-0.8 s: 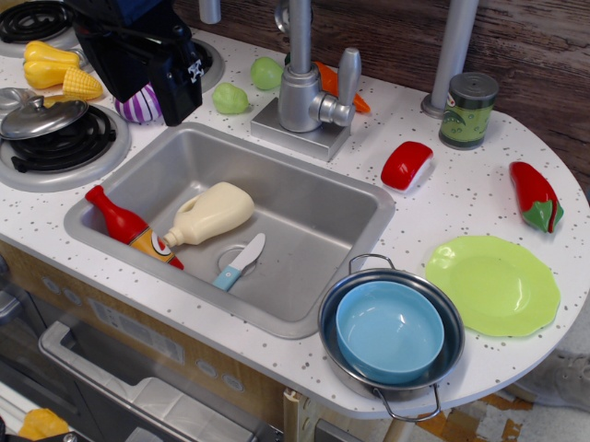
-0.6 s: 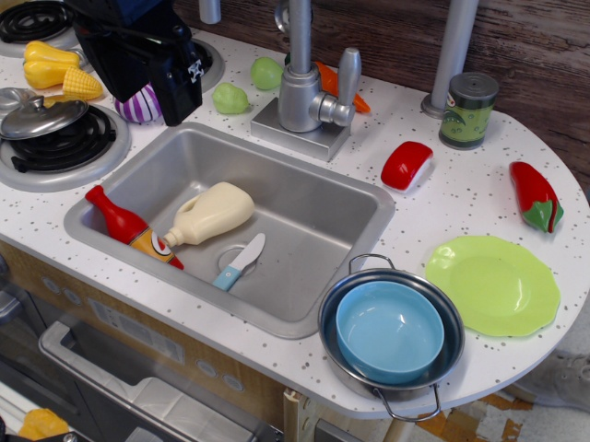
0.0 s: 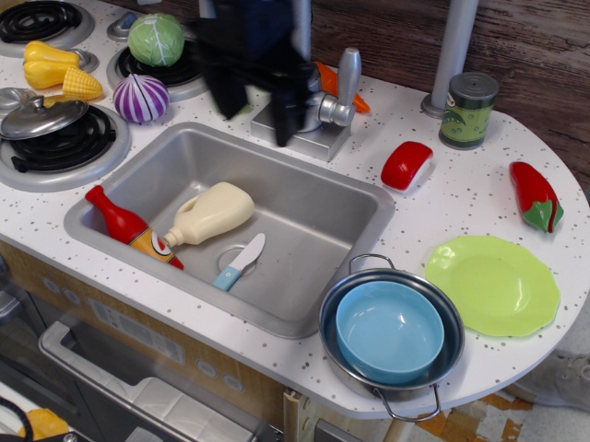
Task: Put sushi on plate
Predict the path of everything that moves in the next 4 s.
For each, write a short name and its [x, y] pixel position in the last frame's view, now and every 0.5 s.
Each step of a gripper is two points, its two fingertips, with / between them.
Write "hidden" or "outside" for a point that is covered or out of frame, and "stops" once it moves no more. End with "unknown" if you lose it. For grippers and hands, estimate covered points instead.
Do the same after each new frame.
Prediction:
red and white toy sushi: [407, 167] [407, 167] [406, 166] [402, 164] [404, 165] [422, 170] [464, 188] [487, 233] [496, 267]
black robot gripper: [229, 117]/[283, 145] [306, 137]/[359, 162] [358, 153]/[410, 175] [372, 163]/[419, 182] [381, 172]/[421, 189] [400, 177]/[438, 195] [437, 198]/[483, 214] [457, 241]/[509, 259] [461, 266]/[524, 287]

